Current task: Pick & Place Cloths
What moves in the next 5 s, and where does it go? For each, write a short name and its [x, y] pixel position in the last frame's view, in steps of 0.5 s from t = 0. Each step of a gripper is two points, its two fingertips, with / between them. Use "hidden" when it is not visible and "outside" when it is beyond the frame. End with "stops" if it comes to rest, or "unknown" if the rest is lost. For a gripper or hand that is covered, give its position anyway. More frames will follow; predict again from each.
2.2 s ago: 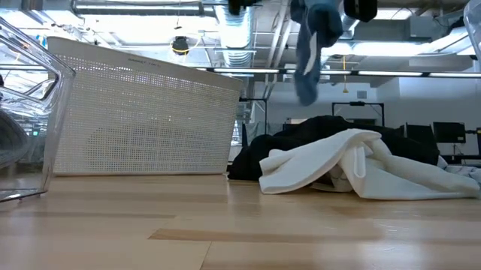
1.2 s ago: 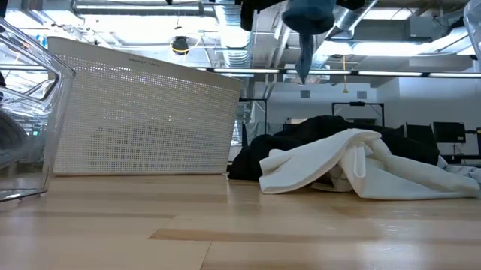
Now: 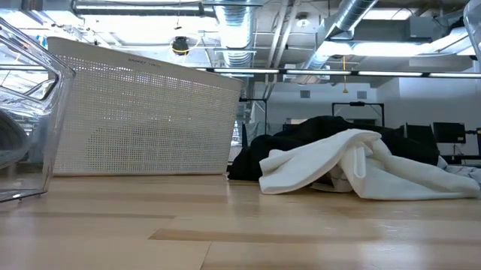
black garment: [333, 149] [333, 149] [333, 149] [333, 149] [333, 149] [333, 150] [331, 139] [320, 112] [307, 84] [312, 82] [322, 73]
robot's right gripper: outside outside outside outside [349, 49]/[356, 57] [353, 143]/[362, 142] [337, 125]/[337, 126] outside outside outside outside

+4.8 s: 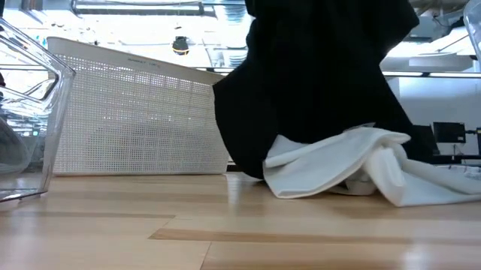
black garment: [314, 81] [334, 60] [224, 30] [141, 68] [149, 91] [151, 114] [152, 124] stops
white striped sock: [451, 173] [451, 173] [451, 173] [451, 173] [451, 173] [451, 173] [451, 173] [451, 173] [417, 137] [359, 77] [314, 35]
robot's left gripper: outside outside outside outside [160, 13]/[164, 12] [156, 29]/[169, 24] [157, 32]/[170, 15] outside outside outside outside
robot's right gripper: outside outside outside outside outside [354, 44]/[359, 48] [385, 86]/[394, 85] [395, 149]/[406, 146] [405, 179]/[409, 177] [360, 98]/[360, 98] [317, 4]/[317, 4]

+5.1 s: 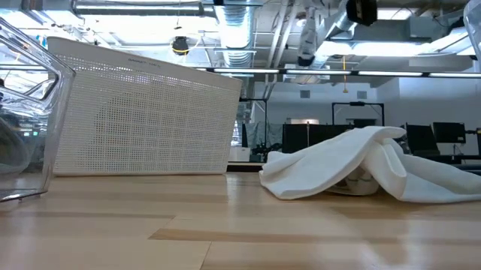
white striped sock: [308, 32] [291, 21] hidden hidden hidden hidden hidden [7, 110] [7, 120] stops
robot's right gripper: [316, 1]/[316, 2] outside outside outside outside outside outside [326, 2]/[331, 19] [330, 80]/[341, 87] [333, 141]/[342, 140] [346, 182]/[351, 180]

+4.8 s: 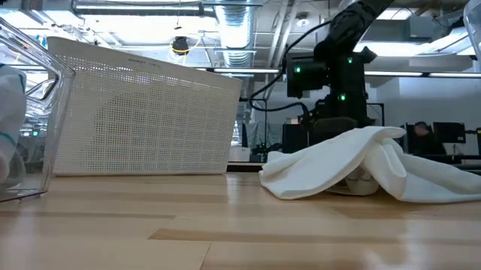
white striped sock: [8, 120] [8, 120] [8, 120] [8, 120] [8, 120] [8, 120] [8, 120] [8, 120] [8, 120] [7, 122] [12, 130]
purple sock: hidden hidden hidden hidden hidden hidden hidden hidden [5, 54] [1, 56] [3, 65]
robot's right gripper: [344, 178]/[353, 174] [339, 158]/[339, 158] [288, 16]/[288, 17] outside outside outside outside outside outside [328, 84]/[329, 96] [350, 158]/[344, 155]

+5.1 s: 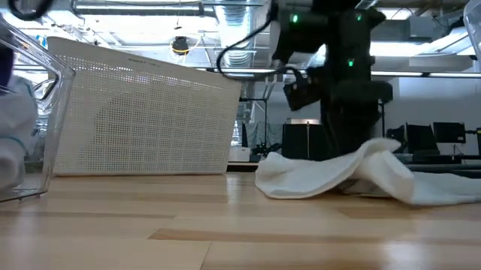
white towel: [367, 175] [339, 128] [331, 85] [398, 61] [466, 36] hidden hidden hidden hidden [466, 86] [456, 73]
translucent plastic tub: [475, 34] [475, 34] [475, 34] [475, 34] [475, 34] [471, 57] [467, 80] [464, 99] [464, 99] [447, 103] [449, 104]
robot's right gripper: [351, 171]/[344, 167] [331, 169]/[331, 169] [327, 22]/[327, 23] outside outside outside outside outside outside outside outside

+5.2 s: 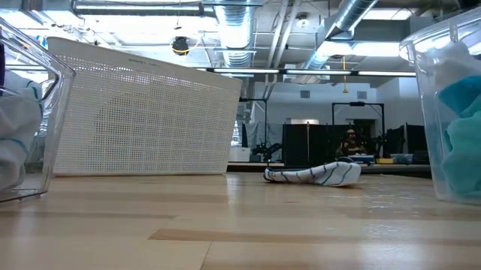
white striped sock: [15, 130] [15, 130] [15, 130] [15, 130] [15, 130] [15, 130] [15, 130] [8, 143] [1, 156] stops
white striped sock: [316, 174] [316, 174] [316, 174] [316, 174] [314, 169] [264, 52] hidden hidden hidden hidden hidden
robot's left gripper: outside [311, 2]/outside [326, 79]/[345, 67] [311, 142]/[331, 142] [298, 174]/[313, 175] [306, 36]/[306, 36] outside outside outside outside outside
robot's right gripper: outside outside outside outside outside outside outside outside outside outside/[466, 2] outside

